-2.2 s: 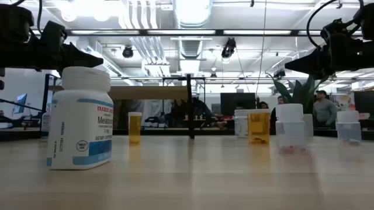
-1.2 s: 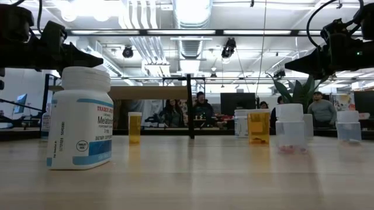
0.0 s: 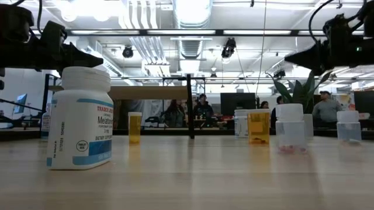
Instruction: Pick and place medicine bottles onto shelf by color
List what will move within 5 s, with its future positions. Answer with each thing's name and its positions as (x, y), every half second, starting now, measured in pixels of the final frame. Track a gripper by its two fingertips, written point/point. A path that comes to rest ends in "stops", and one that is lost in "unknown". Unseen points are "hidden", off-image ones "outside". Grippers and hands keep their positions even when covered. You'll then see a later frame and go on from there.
robot's left gripper: (103, 68)/(103, 68) (103, 68)/(103, 68) (103, 68)/(103, 68) (104, 67)/(104, 67) (104, 66)/(104, 66) (104, 61)/(104, 61) (104, 60)/(104, 60) (104, 58)/(104, 57) (104, 59)/(104, 59) (105, 61)/(105, 61) (107, 67)/(107, 67)
robot's right gripper: (282, 67)/(282, 67) (285, 16)/(285, 16) (249, 51)/(249, 51) (238, 88)/(238, 88) (245, 98)/(244, 98) (245, 109)/(237, 106) (248, 114)/(242, 113) (251, 113)/(255, 112) (248, 113)/(257, 111) (243, 103)/(244, 102) (253, 103)/(246, 102)

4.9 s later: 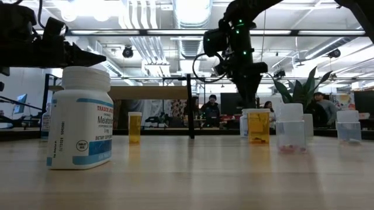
white bottle with blue label: (248, 123) (248, 123) (248, 123) (243, 115) (211, 77) (179, 38) (173, 56) (173, 73) stops
robot's left gripper: (107, 66)/(107, 66) (107, 67)/(107, 67) (108, 66)/(108, 66) (108, 65)/(108, 65) (108, 64)/(108, 64) (109, 59)/(109, 59) (110, 63)/(110, 63) stops
robot's right gripper: (251, 102)/(244, 101) (253, 107)/(244, 105) (254, 114)/(247, 112) (253, 114)/(250, 113) (223, 64)/(224, 64) (183, 33)/(186, 37) (178, 55)/(181, 59) (179, 66)/(181, 69) (179, 68)/(182, 70) stops

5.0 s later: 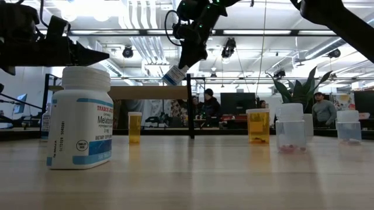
robot's left gripper: (110, 63)/(110, 63) (110, 63)/(110, 63) (110, 63)/(110, 63) (110, 63)/(110, 63) (110, 62)/(110, 62) (110, 63)/(110, 63) (110, 63)/(110, 63) (111, 63)/(111, 63) (112, 66)/(112, 66) (123, 57)/(123, 57) (140, 57)/(141, 54)
robot's right gripper: (181, 69)/(184, 72) (181, 69)/(184, 71) (180, 69)/(183, 71) (180, 68)/(183, 71) (179, 59)/(182, 62) (182, 62)/(185, 65) (179, 60)/(183, 64) (187, 45)/(188, 48) (193, 49)/(193, 49) (209, 58)/(209, 58) (214, 63)/(214, 63)

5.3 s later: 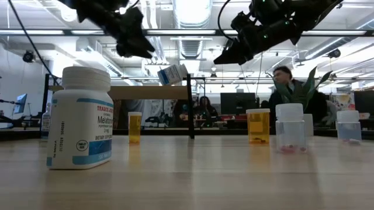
white bottle with blue label: (173, 75) (173, 75) (173, 75) (174, 74) (175, 72) (169, 66) (166, 67) (166, 76) (165, 79) stops
robot's left gripper: (152, 57)/(155, 51) (170, 65)/(173, 60) (175, 70)/(176, 64) (174, 76)/(174, 72) (177, 69)/(177, 67) (167, 53)/(168, 51) (165, 67)/(166, 66) (165, 78)/(167, 77) stops
robot's right gripper: (214, 63)/(214, 63) (217, 67)/(217, 67) (219, 71)/(219, 71) (219, 71)/(219, 71) (219, 71)/(219, 71) (210, 51)/(210, 51) (192, 62)/(194, 64) (182, 62)/(185, 65) stops

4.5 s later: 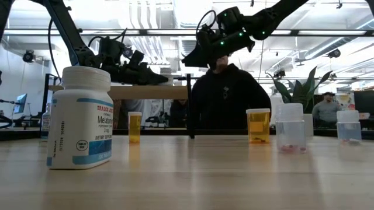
robot's left gripper: (165, 82)/(167, 80) (164, 80)/(166, 78) (163, 82)/(166, 80) (163, 82)/(166, 80) (159, 77)/(162, 74) (151, 81)/(153, 80) (159, 81)/(159, 81) (165, 87)/(165, 86) (164, 80)/(164, 80) (154, 65)/(154, 65) (143, 47)/(142, 47)
robot's right gripper: (183, 62)/(185, 65) (183, 63)/(185, 66) (183, 63)/(185, 66) (184, 65)/(186, 67) (184, 65)/(186, 67) (184, 65)/(186, 67) (183, 65)/(185, 67) (184, 65)/(185, 67) (184, 65)/(186, 67) (198, 48)/(198, 49) (237, 53)/(237, 54)

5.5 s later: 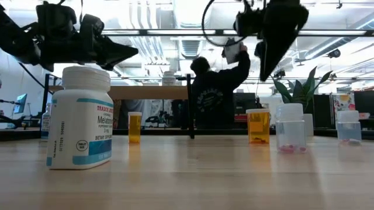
wide orange pill bottle: (258, 126) (232, 128) (214, 131) (214, 133) (223, 133) (226, 134) (223, 134) (218, 133) (208, 126) (186, 90) (164, 54)
robot's left gripper: (137, 51)/(137, 51) (135, 53)/(135, 53) (136, 48)/(136, 48) (165, 55)/(164, 54) (196, 74)/(198, 67) (227, 102)/(239, 91) (220, 121)/(235, 120) (211, 131)/(227, 129) (213, 142)/(225, 142) (219, 100)/(225, 98) (179, 34)/(185, 31)
robot's right gripper: (267, 76)/(263, 83) (266, 115)/(259, 116) (250, 111)/(245, 111) (243, 99)/(242, 99) (238, 71)/(238, 71) (247, 85)/(247, 85) (250, 85)/(250, 85) (247, 81)/(247, 81) stops

